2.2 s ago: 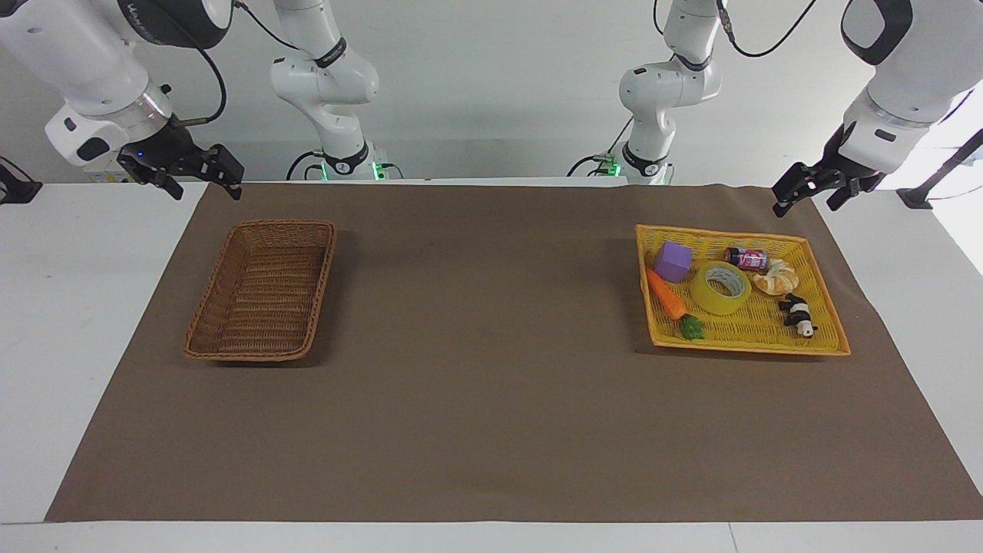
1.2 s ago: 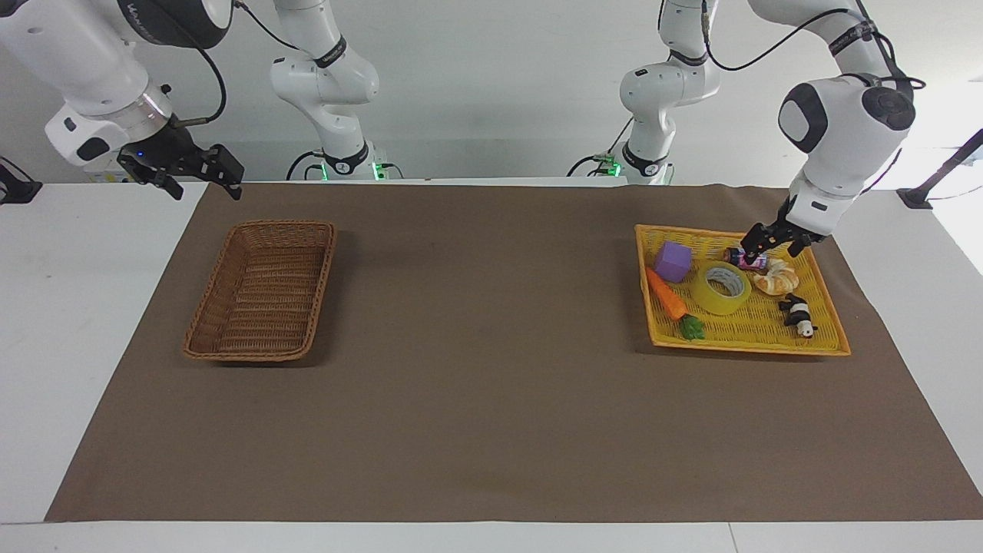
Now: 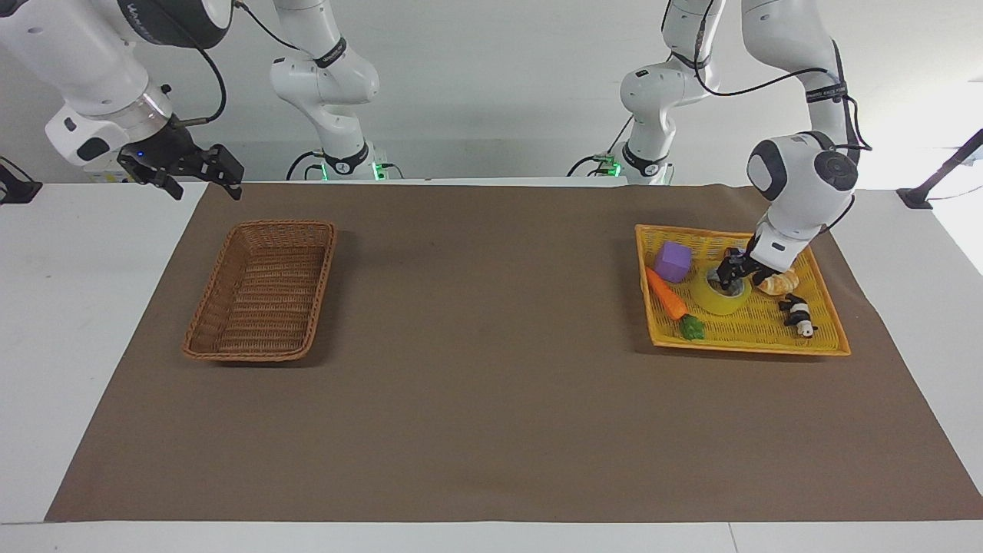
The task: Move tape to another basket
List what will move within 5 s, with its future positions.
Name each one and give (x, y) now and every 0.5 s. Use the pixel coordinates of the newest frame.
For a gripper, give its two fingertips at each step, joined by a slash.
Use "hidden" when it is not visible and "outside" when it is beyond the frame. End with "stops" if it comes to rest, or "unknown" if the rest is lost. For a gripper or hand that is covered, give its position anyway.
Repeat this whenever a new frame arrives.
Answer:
yellow tape roll: (720, 287) (720, 287) (718, 289) (724, 283) (681, 266) (622, 254) (574, 246) (558, 238) stops
robot's left gripper: (725, 289)/(755, 284) (719, 294)/(749, 289) (717, 297)/(741, 293) (728, 295)/(737, 294) (720, 271)/(731, 270) (600, 255)/(611, 255) (590, 258)/(601, 258) (570, 250)/(580, 250) (574, 250)/(584, 250) stops
robot's right gripper: (181, 194)/(235, 194) (181, 194)/(235, 194) (181, 194)/(235, 194) (181, 194)/(235, 194) (181, 194)/(235, 194) (184, 194)/(239, 191) (296, 212)/(331, 189) (430, 237)/(457, 207) (490, 251)/(517, 224) (519, 253)/(543, 230) (524, 250)/(548, 228)

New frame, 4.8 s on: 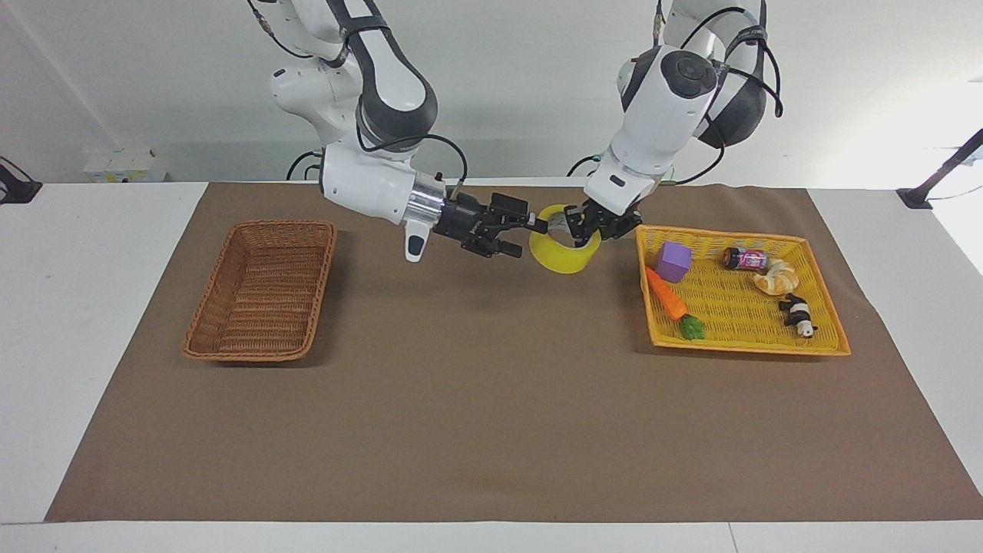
yellow tape roll: (564, 240) (564, 240) (565, 240) (565, 240) (564, 242) (523, 259) (405, 267) (283, 258) (277, 272) (279, 282) (272, 290)
robot's left gripper: (578, 251)/(589, 251) (579, 251)/(589, 251) (579, 251)/(589, 251) (579, 251)/(589, 251) (576, 250)/(593, 250) (648, 237)/(693, 230) (817, 242)/(866, 237) (829, 240)/(878, 235) (821, 242)/(871, 238) (788, 244)/(841, 244) (783, 234)/(836, 235)
robot's right gripper: (522, 251)/(546, 229) (526, 251)/(548, 229) (533, 248)/(554, 226) (540, 245)/(553, 231) (538, 246)/(552, 232) (522, 254)/(535, 241) (383, 272)/(392, 258) (254, 252)/(260, 237) (263, 274)/(268, 260) (261, 280)/(269, 263) (234, 288)/(256, 261)

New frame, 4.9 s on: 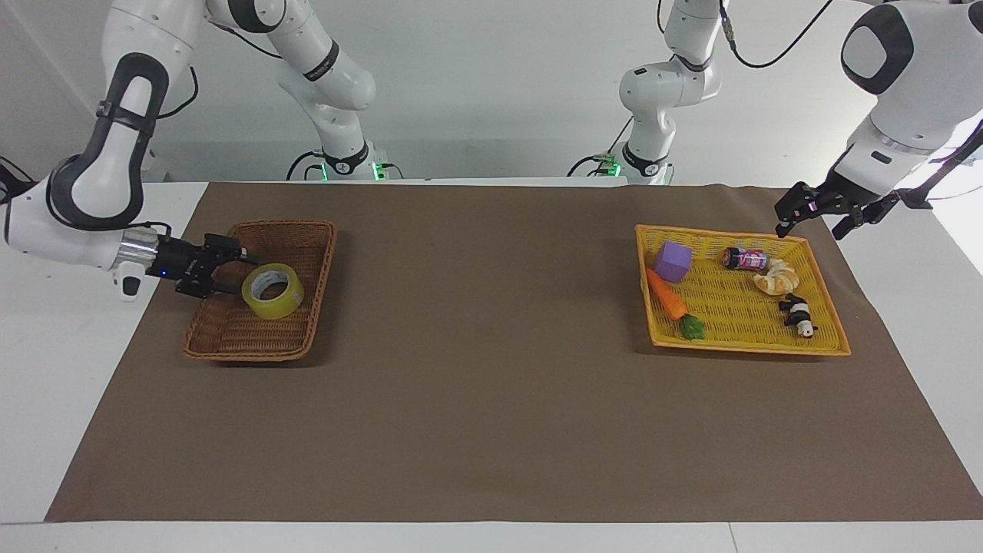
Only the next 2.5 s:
robot's left gripper: (785, 235)/(837, 235) (766, 233)/(821, 236) (758, 233)/(812, 237) (770, 233)/(823, 235) stops
robot's right gripper: (238, 289)/(257, 262) (211, 265)/(250, 241) (182, 229)/(238, 221) (170, 197)/(228, 193) (169, 202)/(226, 200) (167, 207)/(223, 207)

